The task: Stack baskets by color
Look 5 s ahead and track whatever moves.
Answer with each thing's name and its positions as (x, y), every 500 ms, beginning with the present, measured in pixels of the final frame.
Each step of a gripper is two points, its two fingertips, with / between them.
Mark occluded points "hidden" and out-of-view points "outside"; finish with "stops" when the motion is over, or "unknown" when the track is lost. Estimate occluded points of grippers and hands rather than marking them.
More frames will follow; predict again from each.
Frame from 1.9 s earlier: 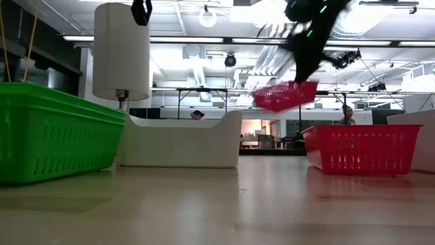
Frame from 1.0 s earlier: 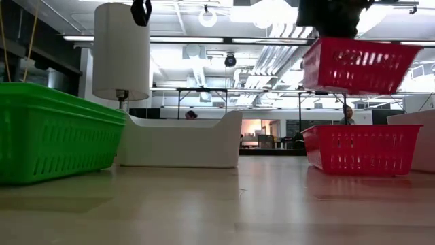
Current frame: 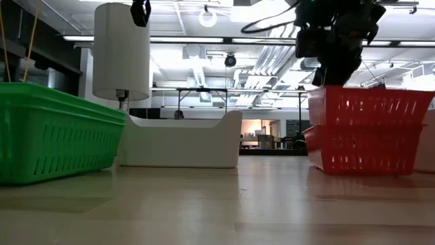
red plastic basket: (368, 111) (367, 134) (368, 143) (368, 143) (366, 143) (353, 144) (345, 144) stops
red plastic basket: (362, 149) (366, 150) (368, 150) (368, 150) (366, 150) (353, 149) (345, 148) stops
robot's right gripper: (323, 101)/(323, 101) (324, 106)/(323, 108) (327, 85)/(324, 96) (342, 120)/(341, 121) (347, 143)/(347, 143) (320, 141)/(320, 141) (322, 119)/(322, 119) (341, 126)/(341, 126) (317, 131)/(317, 131) (318, 105)/(318, 105) outside

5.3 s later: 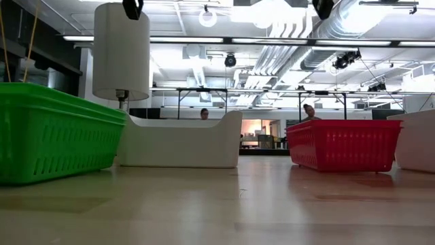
red plastic basket: hidden hidden hidden hidden hidden hidden hidden (358, 8) (320, 23) (314, 36) (324, 61)
robot's right gripper: outside outside outside outside outside outside outside outside outside (296, 4)/(296, 4) (318, 49)/(318, 49)

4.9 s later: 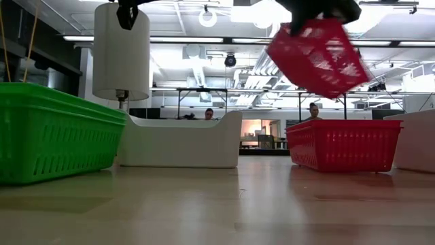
red plastic basket: (343, 144) (343, 144) (345, 144) (354, 144) stops
red plastic basket: (343, 148) (343, 148) (345, 148) (354, 149) stops
red plastic basket: (318, 58) (347, 71) (358, 91) (359, 108) (356, 124) (353, 137) stops
robot's left gripper: outside outside outside (163, 5)/(163, 5) (163, 6)/(163, 6) (162, 6)/(162, 6) (162, 6)/(162, 6) outside outside outside (160, 92)/(162, 90)
robot's right gripper: (294, 37)/(294, 37) (313, 56)/(313, 56) (316, 78)/(316, 78) (316, 98)/(316, 98) (313, 99)/(316, 99) (304, 93)/(322, 94) (337, 78)/(343, 80) (297, 46)/(297, 47) (282, 10)/(282, 11) (282, 10)/(282, 14) (282, 10)/(282, 17)

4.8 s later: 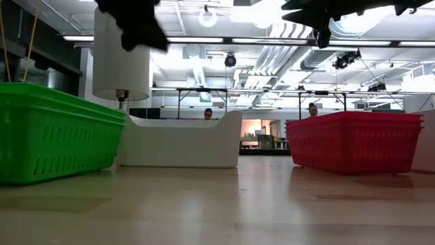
white plastic bin: (178, 141) (178, 141) (181, 141) (183, 132) (183, 86) (184, 57) (182, 89) (179, 109) (179, 117) (179, 126) (179, 133)
robot's left gripper: (167, 55)/(169, 49) (162, 119)/(163, 120) (163, 126)/(164, 128) (166, 126)/(166, 126) (177, 49)/(177, 49) (155, 57)/(155, 57) (154, 87)/(154, 87) (152, 101)/(152, 101) (151, 102)/(154, 102) (156, 85)/(168, 79) outside

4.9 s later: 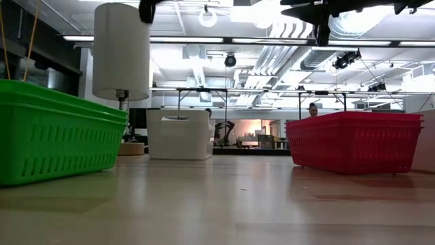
white plastic bin: (423, 140) (423, 140) (423, 140) (423, 140) (423, 140) (423, 140) (423, 140) (423, 140) (421, 133) (414, 117) (381, 64)
robot's right gripper: (281, 4)/(281, 11) outside outside outside outside (347, 16)/(351, 25) (430, 88)/outside outside outside outside outside

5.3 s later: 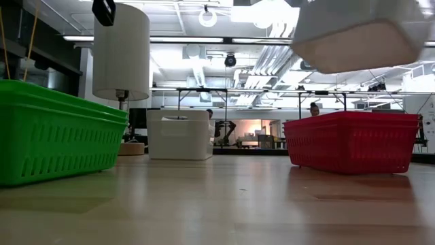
white plastic bin: (362, 33) (275, 46) (245, 81) (241, 79) (236, 78) (231, 76) (231, 68) (231, 47) (226, 56) (217, 17) (191, 44)
robot's left gripper: outside outside outside (170, 38)/(171, 35) (179, 61)/(191, 48) (183, 76)/(196, 64) (189, 72)/(189, 71) (190, 69)/(190, 69) (190, 69)/(190, 69) (194, 23)/(194, 23) (174, 26)/(174, 26)
robot's right gripper: outside (291, 29)/(291, 29) (265, 72)/(265, 72) (256, 72)/(256, 72) (255, 70)/(255, 70) (253, 68)/(253, 68) (249, 61)/(249, 61) (240, 30)/(241, 34) (263, 3)/(263, 14) outside/(307, 3) outside/(305, 11)

